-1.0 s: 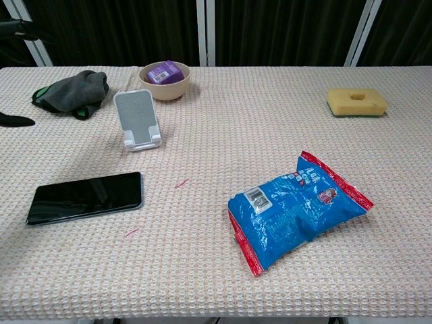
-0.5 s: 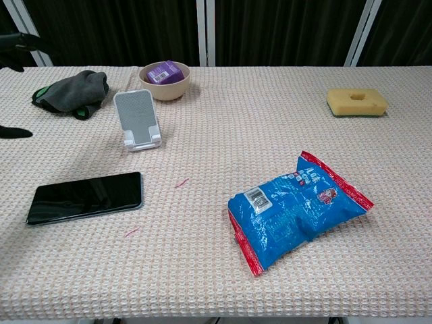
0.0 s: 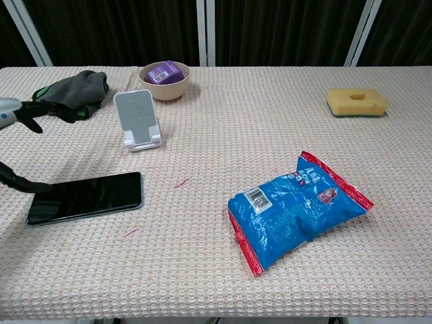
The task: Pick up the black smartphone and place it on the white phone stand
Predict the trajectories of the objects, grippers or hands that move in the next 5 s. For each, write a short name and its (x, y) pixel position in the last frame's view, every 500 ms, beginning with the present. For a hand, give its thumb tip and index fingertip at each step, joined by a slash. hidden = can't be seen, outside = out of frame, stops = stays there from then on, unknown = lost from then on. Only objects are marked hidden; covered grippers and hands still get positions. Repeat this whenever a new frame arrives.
black smartphone: (86, 198) (86, 198) (86, 198) (87, 190) (88, 187) (88, 187) (89, 187) (90, 181) (87, 180) (78, 163) (46, 95)
five-fingered robot hand: (53, 188)/(81, 117) (71, 215)/(94, 158) (73, 223)/(95, 167) (64, 208)/(85, 161) (57, 207)/(92, 153) (55, 210)/(92, 165) (61, 206)/(92, 168) (62, 199)/(93, 162) (58, 197)/(91, 162) (47, 180)/(83, 144) (8, 111)/(51, 69)

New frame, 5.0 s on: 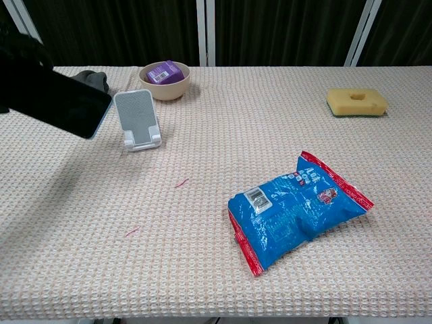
black smartphone: (46, 95) (100, 68) (131, 61) (136, 76) (134, 91) (133, 91) (131, 95) stops
five-fingered robot hand: (8, 111)/(51, 69) (62, 58)/(119, 45) (98, 46)/(159, 45) (106, 63)/(166, 64) (103, 76)/(162, 77) (103, 78)/(160, 78) (102, 82)/(157, 82) (99, 82)/(166, 86) outside outside outside

